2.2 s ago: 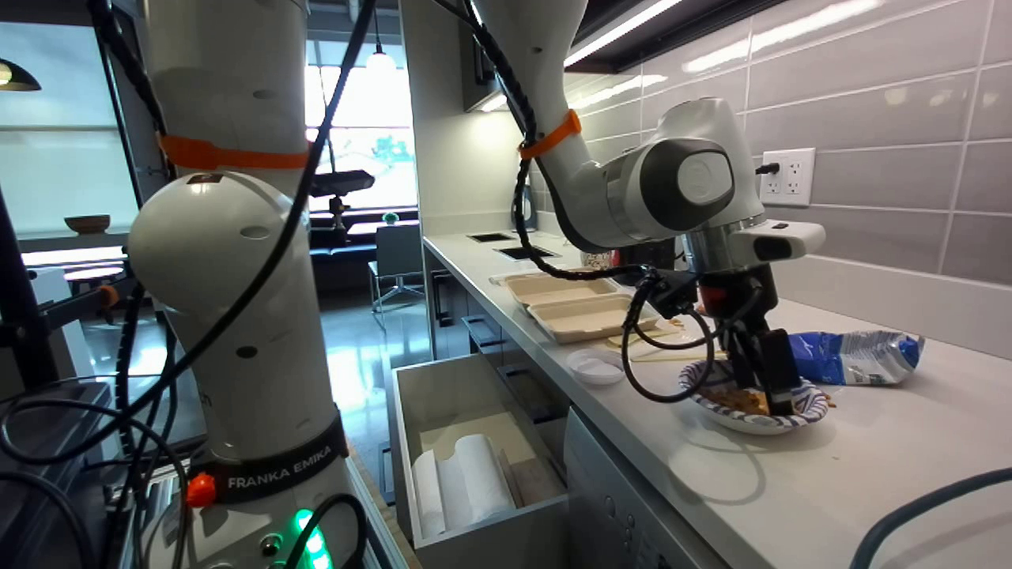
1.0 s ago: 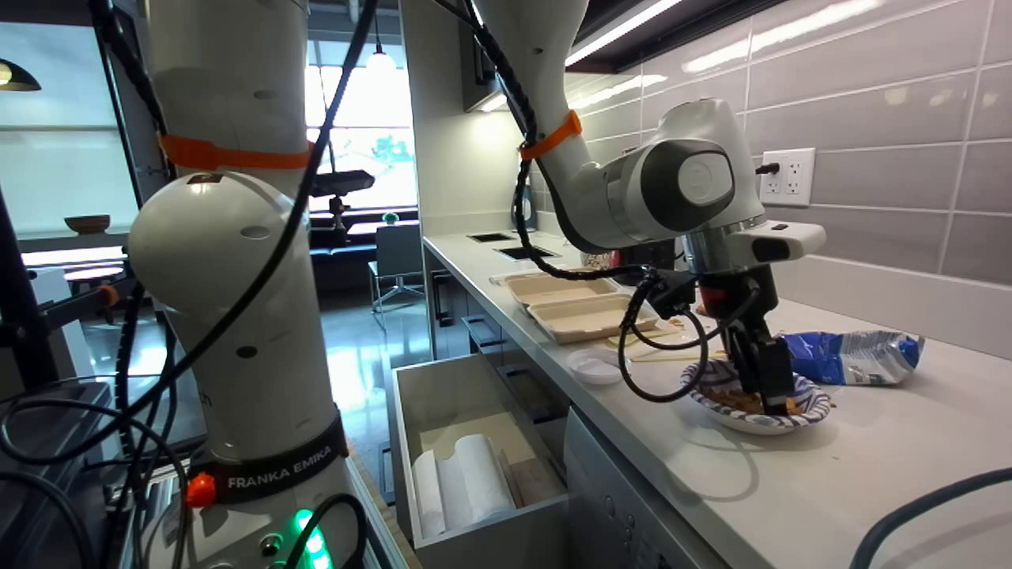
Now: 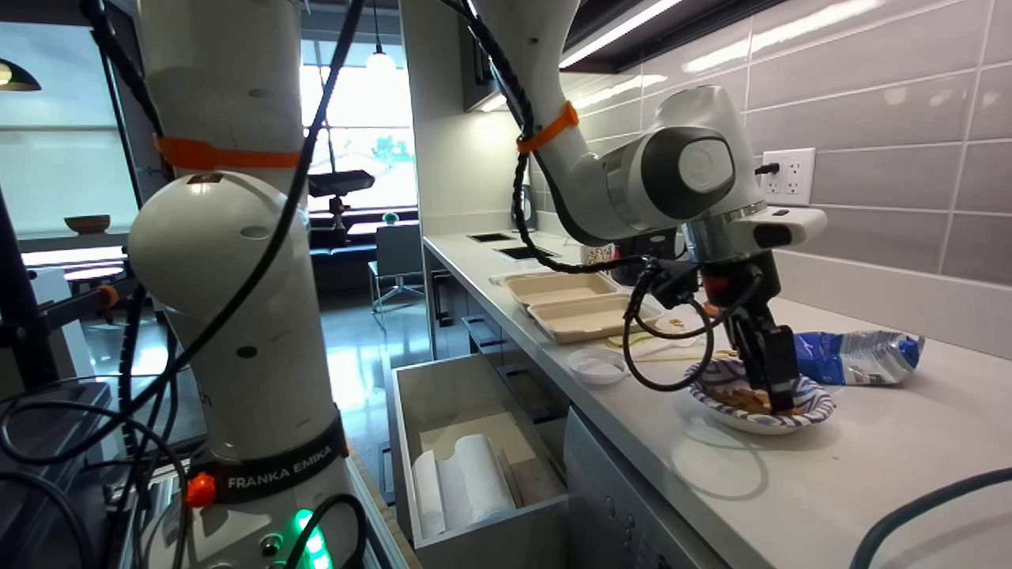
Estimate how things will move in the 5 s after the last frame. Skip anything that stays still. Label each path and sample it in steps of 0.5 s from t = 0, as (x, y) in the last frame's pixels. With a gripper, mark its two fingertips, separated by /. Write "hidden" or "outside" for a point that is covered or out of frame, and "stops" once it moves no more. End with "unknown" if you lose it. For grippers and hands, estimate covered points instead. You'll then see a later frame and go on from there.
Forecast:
orange snack chip: (769, 400) (769, 400) (768, 400) (767, 400) (771, 401) (772, 401) (772, 401) (772, 400) (772, 392) (770, 379) (758, 363)
gripper: (783, 407)/(760, 387) (787, 406)/(756, 380) (785, 410)/(756, 384) (789, 415)/(759, 390) (797, 419)/(766, 394) (795, 419)/(769, 397) (796, 418)/(770, 397) (795, 415)/(770, 395) (796, 408)/(770, 388) (795, 393)/(768, 375) (782, 376)/(755, 360)

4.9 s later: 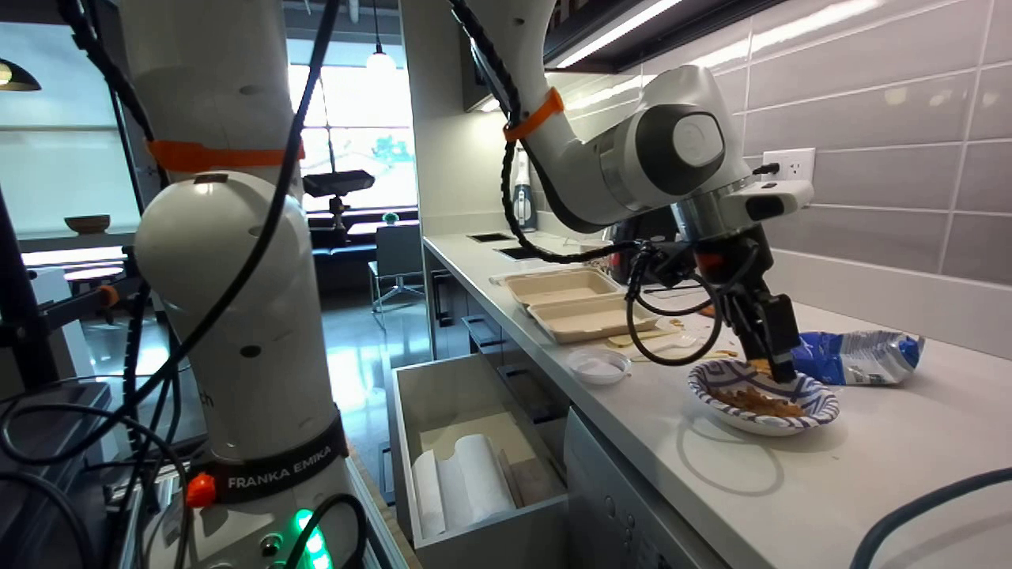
orange snack chip: (761, 365) (738, 350) (705, 338) (670, 325) (636, 312) (604, 299) (574, 310) (563, 324) stops
gripper: (784, 379)/(757, 362) (761, 360)/(735, 346) (724, 345)/(699, 334) (688, 330)/(662, 323) (655, 315)/(629, 311) (624, 302)/(598, 299) (587, 291)/(558, 291) (593, 277)/(555, 279) (627, 273)/(586, 274) (699, 253)/(649, 255) (767, 245)/(698, 249)

